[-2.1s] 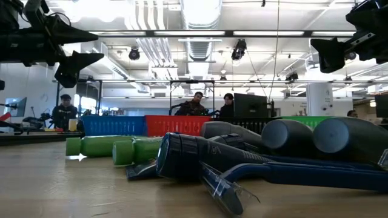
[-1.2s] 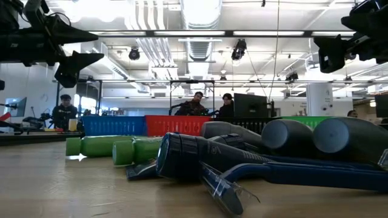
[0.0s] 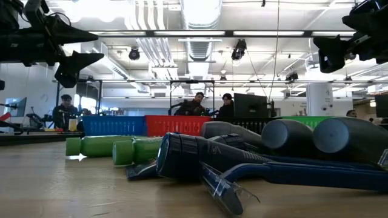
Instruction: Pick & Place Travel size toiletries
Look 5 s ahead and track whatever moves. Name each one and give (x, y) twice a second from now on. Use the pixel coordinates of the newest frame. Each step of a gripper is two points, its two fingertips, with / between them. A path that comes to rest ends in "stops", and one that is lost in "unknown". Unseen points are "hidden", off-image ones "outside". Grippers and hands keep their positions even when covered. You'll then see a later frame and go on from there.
robot's right gripper: (342, 21)/(313, 42) (345, 19)/(311, 43) (347, 18)/(310, 44) (344, 20)/(312, 43) (342, 10)/(314, 28) outside/(308, 11) outside/(306, 11) (356, 5)/(355, 41) outside outside/(368, 126) outside/(352, 161)

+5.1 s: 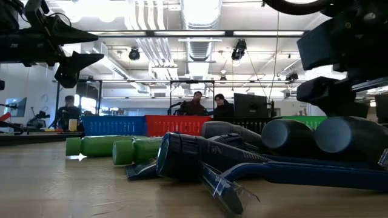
gray bottle: (360, 142) (349, 135) (338, 125) (326, 107) (313, 90) (312, 99) (312, 114) hidden hidden hidden hidden
green basket: (310, 133) (310, 133) (310, 133) (310, 133) (310, 133) (308, 133) (306, 133) (301, 133) stops
black basket: (246, 133) (246, 133) (246, 133) (246, 133) (246, 133) (243, 133) (241, 133) (236, 133) stops
red basket: (178, 131) (178, 131) (178, 131) (178, 131) (178, 131) (176, 131) (173, 131) (169, 131) stops
blue basket: (115, 132) (115, 132) (115, 132) (115, 132) (115, 132) (113, 132) (110, 132) (107, 132) stops
robot's right gripper: outside/(354, 164) outside/(344, 163) outside/(364, 138) outside (309, 79)/(327, 91) (282, 118)/(300, 127) (264, 127)/(288, 139) (301, 90)/(321, 105) outside/(378, 123) (387, 151)/(358, 141) (378, 152)/(342, 144)

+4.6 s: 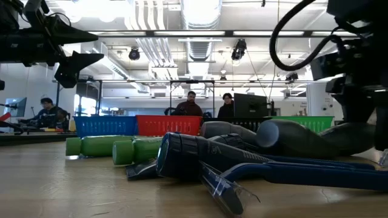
gray bottle: (344, 139) (343, 139) (343, 139) (342, 139) (328, 126) (313, 112) (299, 99) hidden hidden hidden hidden
robot's right gripper: (385, 151)/(354, 140) (376, 154)/(341, 146) (354, 158)/(337, 151) (364, 157)/(351, 153) (383, 71)/outside (318, 85)/(337, 94) (286, 105)/(306, 112) (278, 113)/(307, 121) (294, 69)/(309, 89) (373, 110)/(340, 120) (342, 130)/(301, 128)

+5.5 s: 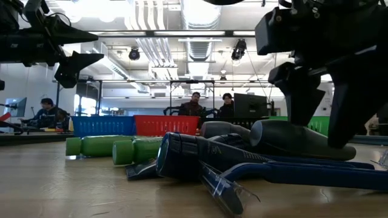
gray bottle: (299, 140) (299, 140) (303, 140) (319, 138) (326, 81) (303, 89) (282, 115) stops
gray bottle: (237, 137) (237, 137) (236, 137) (236, 137) (236, 137) (236, 137) (236, 137) (236, 137) (238, 138) (246, 138) (253, 139)
robot's right gripper: (331, 146)/(294, 139) (301, 146)/(277, 142) (300, 164)/(275, 157) (310, 160)/(291, 160) (311, 77)/(317, 87) (275, 104)/(293, 114) (268, 105)/(293, 119) (275, 64)/(265, 84) (239, 106)/(228, 112) (235, 134)/(224, 130) (251, 160)/(235, 150)

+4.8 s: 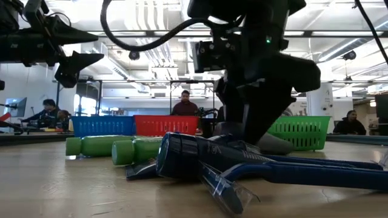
gray bottle: (282, 117) (282, 117) (282, 117) (279, 115) (265, 109) (262, 111) stops
gray bottle: (252, 139) (263, 112) (287, 66) (302, 100) (289, 110) (285, 112) stops
green basket: (297, 133) (297, 133) (296, 133) (293, 133) (280, 133) stops
black basket: (233, 133) (233, 133) (233, 133) (230, 133) (215, 133) stops
red basket: (166, 131) (166, 131) (166, 131) (163, 131) (149, 131) stops
blue basket: (104, 132) (104, 132) (104, 132) (100, 132) (84, 132) stops
robot's left gripper: (102, 58)/(98, 40) (102, 57)/(97, 41) (102, 57)/(97, 40) (103, 56)/(101, 35) (102, 15)/outside (99, 68)/(96, 50) (104, 85)/(99, 66) (110, 113)/(116, 100) (101, 137)/(100, 134) (111, 152)/(116, 151) (113, 151)/(115, 149)
robot's right gripper: (245, 151)/(229, 143) (255, 149)/(246, 146) (272, 70)/(284, 75) (283, 104)/(302, 111) (267, 115)/(293, 123) (260, 94)/(287, 105) (253, 78)/(277, 88) (269, 72)/(291, 79) (270, 66)/(292, 75) stops

